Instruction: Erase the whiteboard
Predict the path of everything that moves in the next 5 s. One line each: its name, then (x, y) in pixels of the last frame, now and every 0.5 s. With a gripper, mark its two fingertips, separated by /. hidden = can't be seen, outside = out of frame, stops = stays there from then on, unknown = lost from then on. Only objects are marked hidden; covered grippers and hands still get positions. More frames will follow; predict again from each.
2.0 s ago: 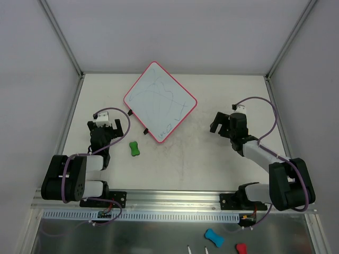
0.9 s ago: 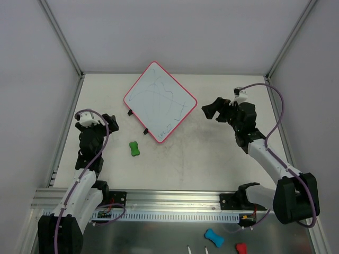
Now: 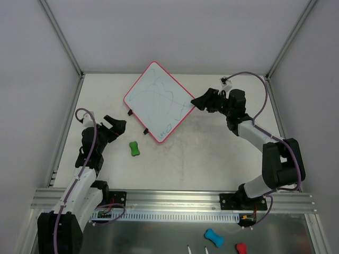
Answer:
left gripper: (94, 125)/(105, 116) (105, 124)/(116, 114) (120, 123)/(131, 117) (121, 124)/(131, 120) (124, 127)/(135, 121) (124, 138)/(137, 129) (125, 148)/(139, 143) (126, 150)/(139, 146) (128, 150)/(138, 147) (126, 145)/(136, 144) (122, 146)/(135, 144)
right gripper: (191, 101)/(202, 110) (190, 101)/(196, 106) (190, 101)/(193, 104) (189, 102)/(190, 103) stops

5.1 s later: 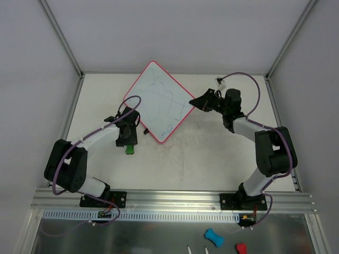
green bone-shaped eraser: (130, 148) (130, 148) (130, 148) (132, 147) (133, 147) (133, 147) (131, 135) (124, 121) (124, 105) (126, 98) (130, 98)
left gripper: (122, 146)/(135, 144) (122, 147)/(136, 146) (123, 146)/(137, 146) (125, 146)/(137, 145) (127, 146)/(137, 145) (128, 145)/(137, 145) (128, 137)/(132, 133) (121, 123)/(126, 119) (121, 107)/(125, 103) (123, 100)/(127, 96) (127, 100)/(131, 96)

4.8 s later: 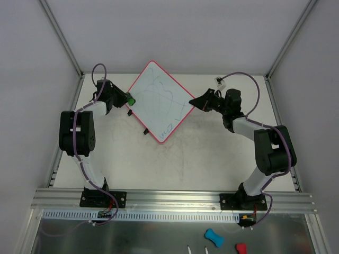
green bone-shaped eraser: (130, 99) (130, 96) (135, 88) (149, 74) (143, 83) (138, 90) (139, 91) (152, 86) (163, 91) (172, 97) (179, 103)
left gripper: (127, 101)/(131, 97) (127, 98)/(131, 94) (132, 90)/(136, 86) (146, 76)/(150, 71) (140, 86)/(144, 82) (135, 93)/(139, 88) (136, 93)/(140, 89) (149, 88)/(154, 84) (160, 93)/(165, 90) (169, 98)/(173, 96) (176, 104)/(181, 102)

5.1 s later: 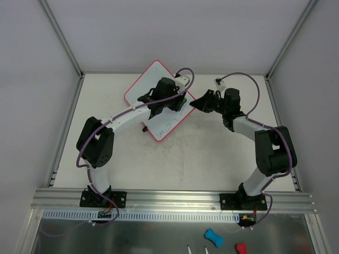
green bone-shaped eraser: (181, 104) hidden hidden hidden (150, 116) (145, 111) (145, 112) (151, 116) (159, 113) (161, 111) (146, 107)
left gripper: (177, 105)/(183, 103) (178, 110)/(183, 109) (175, 117)/(180, 117) (171, 121)/(176, 121) (154, 117)/(160, 118) (141, 112)/(147, 110) (142, 113)/(147, 110) (148, 118)/(154, 115) (156, 115)/(161, 112) (158, 112)/(163, 110) (142, 108)/(147, 105)

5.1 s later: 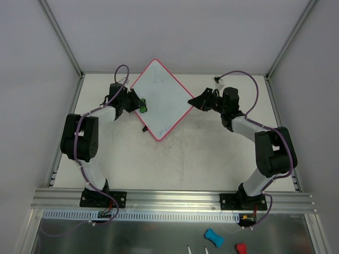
green bone-shaped eraser: (142, 106) (138, 106) (169, 106) (167, 104) (148, 98) (140, 100) (154, 90) (165, 85) (152, 82) (146, 84) (161, 76)
left gripper: (139, 107)/(144, 104) (135, 108)/(139, 104) (166, 108)/(171, 106) (164, 105)/(169, 103) (145, 100)/(150, 96) (137, 102)/(142, 98) (151, 92)/(156, 89) (162, 86)/(167, 84) (149, 84)/(153, 81) (143, 86)/(148, 82) (158, 77)/(163, 74)

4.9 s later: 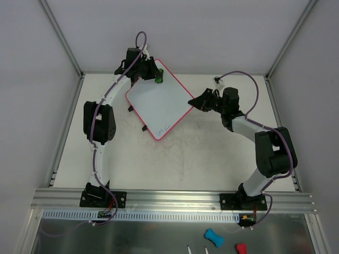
green bone-shaped eraser: (159, 76) (163, 74) (155, 73) (139, 80) (151, 69) (158, 67) (141, 72) (146, 69) (157, 62) (149, 65) (144, 71)
left gripper: (156, 77)/(161, 74) (160, 75)/(164, 73) (151, 74)/(157, 71) (136, 83)/(140, 78) (148, 70)/(153, 67) (155, 68)/(159, 65) (138, 74)/(143, 70) (143, 70)/(147, 67) (154, 65)/(159, 61) (146, 68)/(150, 64) (141, 73)/(146, 70)

